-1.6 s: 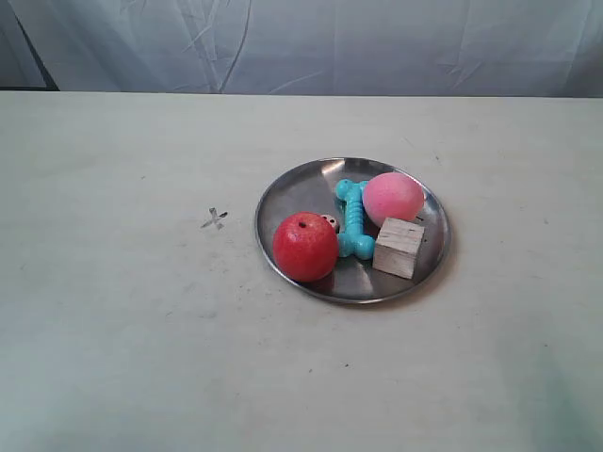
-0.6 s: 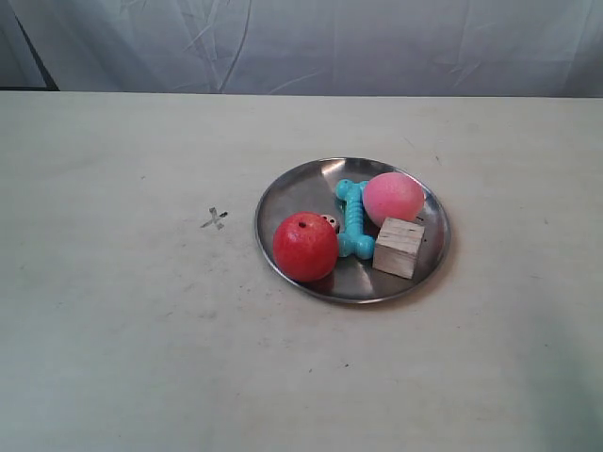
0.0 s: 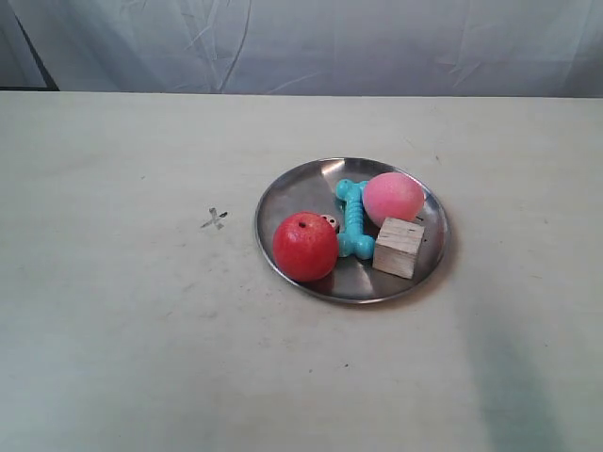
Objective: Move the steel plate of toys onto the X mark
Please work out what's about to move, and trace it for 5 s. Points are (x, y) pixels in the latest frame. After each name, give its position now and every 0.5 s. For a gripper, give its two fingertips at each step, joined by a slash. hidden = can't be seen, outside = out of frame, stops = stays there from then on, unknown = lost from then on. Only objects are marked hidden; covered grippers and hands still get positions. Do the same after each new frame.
robot's left gripper: outside (131, 133)/(131, 133) (198, 120)/(200, 118) (224, 164)/(246, 154) (244, 195)/(266, 187) (261, 210)/(284, 202) (264, 214)/(287, 206) (264, 216)/(287, 208) (264, 218)/(287, 210) (266, 219)/(272, 217) (265, 221)/(269, 220)
robot's right gripper: outside (517, 178)/(517, 178) (465, 238)/(473, 242) (455, 214)/(487, 233) (448, 229)/(478, 250) (443, 236)/(471, 257) (428, 227)/(457, 245) (426, 225)/(455, 244) (419, 227)/(447, 246) (429, 240)/(434, 243) (424, 240)/(428, 243)

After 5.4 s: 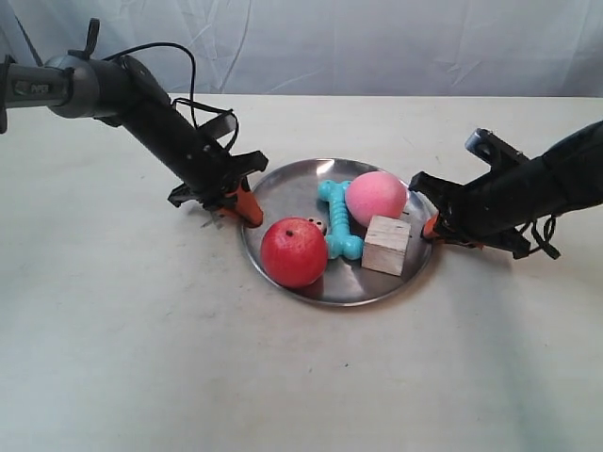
round steel plate: (337, 232) (323, 242) (317, 234) (322, 234) (340, 235) (351, 230) (354, 230) (358, 238) (362, 241) stops
red apple: (294, 252) (275, 261) (268, 269) (275, 269) (300, 269) (315, 263) (317, 262) (317, 269) stops
pink peach: (376, 200) (365, 209) (353, 197) (361, 198) (377, 198) (386, 193) (389, 193) (394, 203) (399, 208) stops
turquoise toy bone: (339, 220) (327, 230) (318, 221) (323, 221) (342, 222) (352, 217) (354, 216) (357, 225) (361, 229) stops
wooden cube: (386, 245) (371, 258) (365, 247) (372, 250) (395, 248) (406, 241) (409, 241) (411, 253) (414, 259) (414, 273) (414, 274)
small wooden die: (316, 229) (301, 237) (291, 237) (296, 236) (317, 238) (328, 233) (331, 233) (335, 239) (337, 242) stops
robot's left gripper: (259, 229)/(264, 227) (243, 234)/(249, 233) (227, 238)/(236, 237) (231, 235)/(239, 234) (249, 242)/(257, 241) (260, 236)/(268, 236) (266, 233)/(274, 232) (264, 238)/(271, 237) (267, 237)/(273, 236) stops
robot's right gripper: (417, 239)/(421, 241) (406, 251)/(409, 253) (404, 231)/(407, 232) (412, 235)/(414, 235) (429, 233)/(433, 233) (437, 225)/(443, 225) (429, 223)/(453, 224) (443, 232)/(475, 233) (436, 243)/(468, 248) (442, 277)/(475, 291) (439, 262)/(469, 281)

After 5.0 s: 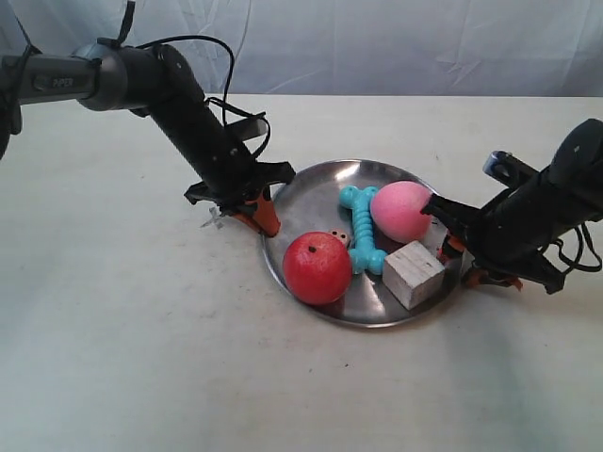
round steel plate: (363, 242) (361, 246) (361, 246) (361, 246) (362, 247) (362, 247) (362, 247) (364, 246) (367, 239) (328, 216) (265, 201)
red apple: (317, 267) (314, 266) (314, 266) (314, 266) (316, 267) (315, 267) (314, 267) (316, 265) (318, 257) (272, 225) (203, 206)
pink peach: (402, 211) (399, 214) (399, 214) (399, 214) (400, 215) (401, 215) (400, 215) (402, 213) (407, 205) (373, 188) (313, 177)
turquoise toy bone: (363, 230) (360, 234) (360, 234) (360, 234) (361, 234) (361, 234) (361, 234) (363, 233) (367, 226) (330, 203) (269, 188)
wooden cube: (414, 274) (412, 272) (412, 272) (412, 272) (413, 272) (412, 272) (412, 272) (414, 269) (416, 263) (371, 244) (302, 230)
small wooden die: (339, 242) (336, 244) (336, 244) (336, 244) (339, 244) (338, 244) (338, 244) (340, 242) (343, 234) (304, 207) (242, 192)
robot's left gripper: (270, 234)/(275, 233) (258, 237)/(279, 235) (256, 239)/(276, 237) (252, 242)/(274, 239) (263, 251)/(286, 248) (271, 247)/(277, 246) (270, 251)/(276, 250) (272, 244)/(278, 243) (275, 238)/(281, 237) (239, 200)/(244, 199) (176, 178)/(180, 177)
robot's right gripper: (439, 262)/(469, 281) (442, 216)/(472, 231) (455, 157)/(483, 164) (427, 201)/(450, 207) (418, 208)/(439, 216) (429, 214)/(433, 215) (428, 213)/(435, 217) (431, 212)/(438, 216) (437, 200)/(444, 204) (404, 194)/(411, 198) (346, 174)/(351, 177)

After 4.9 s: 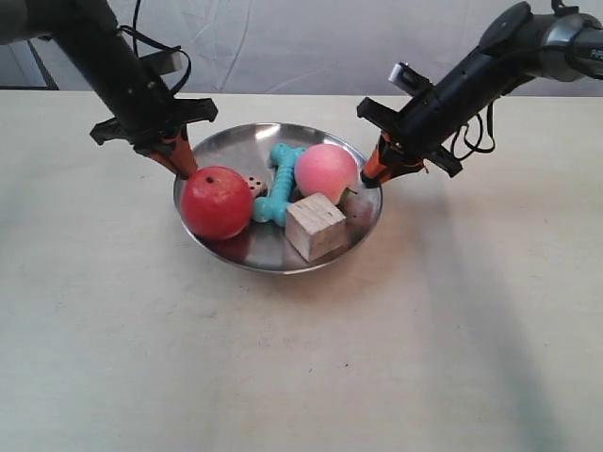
round steel plate: (278, 198) (213, 215) (212, 225) stops
red apple: (216, 202) (150, 218) (149, 235) (149, 243) stops
pink peach: (326, 173) (260, 190) (256, 198) stops
turquoise toy bone: (282, 185) (218, 202) (216, 212) (215, 217) stops
wooden cube: (316, 227) (248, 240) (245, 249) (245, 253) stops
small wooden die: (254, 188) (191, 205) (189, 219) (188, 225) stops
robot's left gripper: (191, 176)/(195, 176) (128, 195)/(133, 195) (128, 222)/(134, 221) (120, 224)/(148, 217) (70, 149)/(72, 148) outside outside (5, 183)/(5, 183) (1, 182)/(1, 182) outside outside
robot's right gripper: (360, 178)/(365, 182) (298, 193)/(303, 196) (295, 202)/(300, 204) (282, 194)/(302, 205) (362, 127)/(363, 127) outside (449, 110)/(450, 110) (504, 230)/(505, 230) outside outside outside

